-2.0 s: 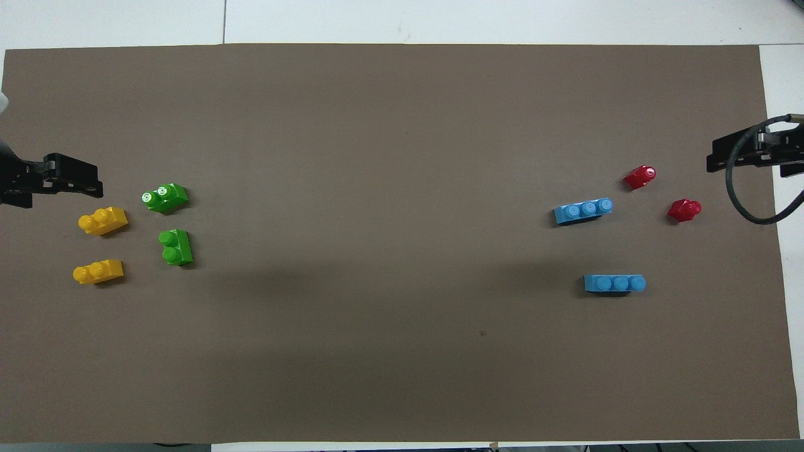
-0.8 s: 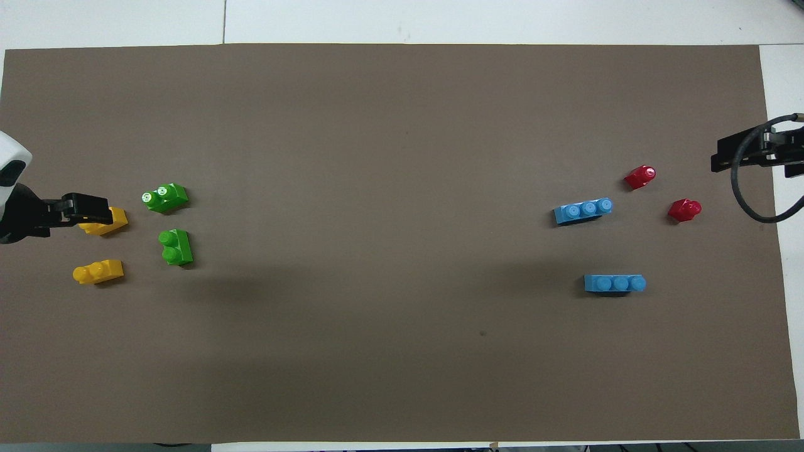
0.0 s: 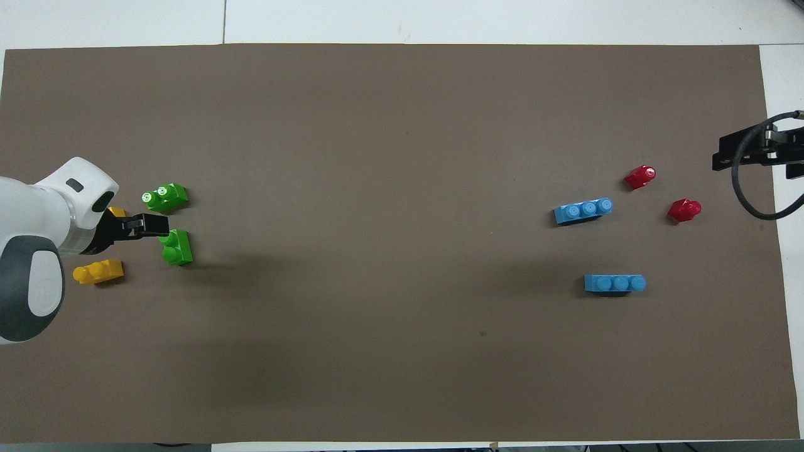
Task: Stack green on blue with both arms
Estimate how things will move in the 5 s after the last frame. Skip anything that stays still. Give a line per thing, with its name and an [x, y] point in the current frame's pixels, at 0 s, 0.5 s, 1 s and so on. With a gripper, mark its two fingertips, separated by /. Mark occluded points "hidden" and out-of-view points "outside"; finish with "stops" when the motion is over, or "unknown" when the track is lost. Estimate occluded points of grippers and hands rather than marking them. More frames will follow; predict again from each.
green two-stud brick: [176, 247] [176, 247] [176, 247] [176, 247] [176, 247] [168, 239] [173, 228] [195, 221] [212, 221] [221, 220] [227, 220]
robot's left gripper: [161, 228]/[110, 237] [173, 235]/[125, 243] [182, 237]/[136, 246] [187, 240]/[150, 248] [183, 242]/[166, 246] [174, 230]/[157, 236] [174, 215]/[158, 225] [195, 207]/[182, 221] [210, 208]/[199, 223] [221, 208]/[212, 224] [226, 207]/[217, 224]
robot's right gripper: [789, 170]/[719, 161] [781, 177]/[716, 152] [721, 184]/[675, 142] [651, 185]/[630, 137] [627, 208]/[611, 162] [620, 225]/[607, 180] [615, 233]/[604, 189] [606, 230]/[598, 187] [601, 229]/[592, 187] [596, 222]/[590, 192] [593, 213]/[590, 197]

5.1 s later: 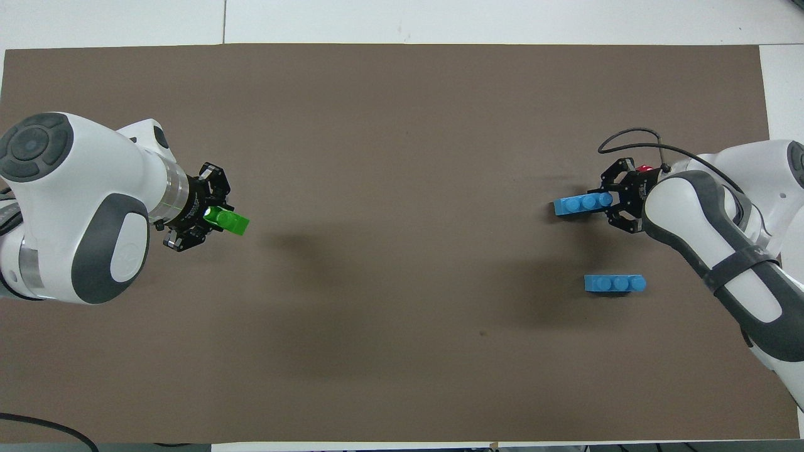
green two-stud brick: [227, 220] [231, 217] [247, 210] [262, 207] [291, 212] [316, 222] [337, 226] [346, 229] stops
blue three-stud brick: [583, 203] [497, 173] [385, 197] [363, 220] [358, 232] stops
robot's left gripper: [226, 207]/[217, 224] [228, 204]/[221, 222] [241, 200]/[238, 218] [248, 196]/[249, 214] [283, 202]/[287, 221] [313, 212]/[316, 230] [331, 215]/[334, 233] [345, 221]/[347, 238] stops
robot's right gripper: [593, 208]/[590, 192] [510, 177]/[509, 159] [395, 207]/[395, 189] [373, 231]/[374, 214] [370, 242]/[371, 226] stops

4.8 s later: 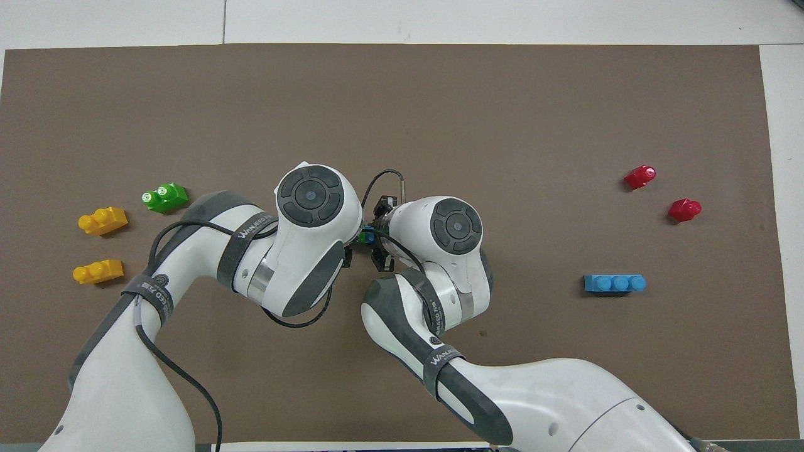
robot's left gripper: [346, 222]/[346, 239] [334, 209]/[336, 252] [293, 196]/[291, 245] [222, 184]/[208, 235] [133, 193]/[97, 241] [120, 202]/[69, 239] [132, 203]/[77, 234] [125, 223]/[61, 239] [115, 227]/[49, 236] [118, 219]/[53, 228] [122, 213]/[57, 222]
robot's right gripper: [370, 242]/[371, 226] [371, 242]/[372, 225] [385, 243]/[388, 205] [416, 211]/[423, 168] [473, 181]/[465, 128] [578, 165]/[546, 118] [713, 171]/[656, 145] [768, 206]/[698, 190] [781, 207]/[708, 194] stops

